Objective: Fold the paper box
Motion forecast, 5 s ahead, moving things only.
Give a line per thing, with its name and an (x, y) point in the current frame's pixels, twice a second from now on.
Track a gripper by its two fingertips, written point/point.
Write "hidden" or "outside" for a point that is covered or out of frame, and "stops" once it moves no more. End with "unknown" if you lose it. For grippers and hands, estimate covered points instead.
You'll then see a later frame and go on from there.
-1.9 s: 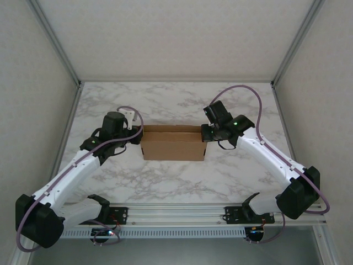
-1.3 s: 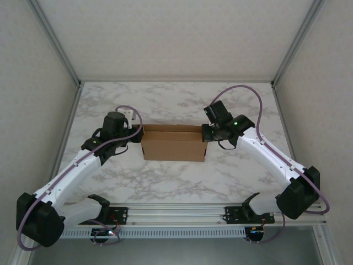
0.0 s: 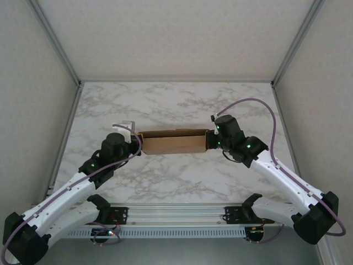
robot's left gripper: (140, 134)/(140, 134) (140, 130)/(140, 130) (140, 127)/(140, 127) (141, 126)/(141, 126) (141, 126)/(142, 126) (141, 126)/(141, 126) (141, 127)/(142, 127) (142, 127)/(142, 127) (142, 127)/(142, 127) (141, 129)/(142, 129) (138, 134)/(145, 136)
robot's right gripper: (209, 135)/(209, 135) (207, 132)/(207, 132) (206, 129)/(206, 129) (207, 130)/(207, 130) (206, 132)/(206, 132) (199, 138)/(209, 133) (189, 133)/(201, 117) (179, 143)/(183, 127) (181, 146)/(183, 130) (181, 142)/(182, 133) (180, 143)/(181, 134)

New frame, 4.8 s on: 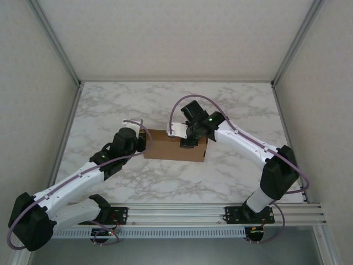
robot's left gripper: (140, 132)/(143, 132) (136, 133)/(143, 134) (141, 119)/(148, 119) (142, 125)/(147, 125) (142, 126)/(147, 125) (142, 126)/(147, 126) (142, 127)/(147, 127) (142, 127)/(147, 127) (142, 127)/(147, 127) (139, 126)/(148, 126) (131, 130)/(140, 128)
robot's right gripper: (181, 143)/(182, 134) (180, 142)/(181, 134) (180, 142)/(181, 134) (180, 143)/(180, 133) (178, 145)/(181, 129) (188, 110)/(194, 105) (209, 120)/(225, 122) (204, 134)/(215, 138) (205, 135)/(213, 139) stops

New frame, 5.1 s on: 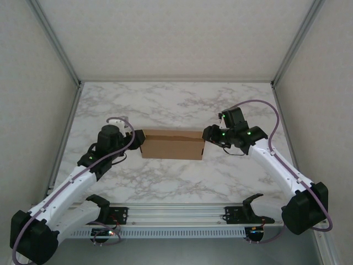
robot's left gripper: (133, 133)/(142, 132) (135, 138)/(141, 135) (136, 139)/(140, 136) (131, 135)/(139, 131) (136, 135)/(142, 132) (138, 133)/(142, 131) (137, 139)/(140, 137) (137, 159)/(139, 158) (135, 154)/(143, 149) (141, 150)/(148, 147) (147, 135)/(154, 132)
robot's right gripper: (205, 136)/(211, 139) (205, 138)/(211, 140) (204, 137)/(209, 139) (206, 139)/(214, 142) (206, 138)/(212, 140) (205, 136)/(208, 137) (205, 142)/(207, 142) (207, 160)/(210, 160) (204, 156)/(213, 157) (199, 151)/(205, 153) (201, 132)/(206, 135)

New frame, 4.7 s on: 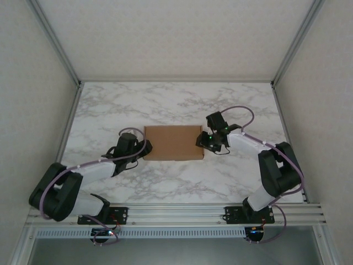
brown cardboard box: (174, 143) (175, 135) (175, 127) stops
robot's left gripper: (143, 148)/(149, 144) (147, 130)/(155, 126) (141, 120)/(157, 115) (101, 101)/(122, 97) (84, 130)/(103, 122) (92, 133)/(111, 127) (94, 128)/(113, 123) stops
robot's right gripper: (199, 145)/(204, 147) (201, 128)/(207, 131) (199, 123)/(215, 128) (206, 108)/(228, 103) (233, 121)/(254, 123) (234, 138)/(252, 141) (229, 127)/(247, 128) stops

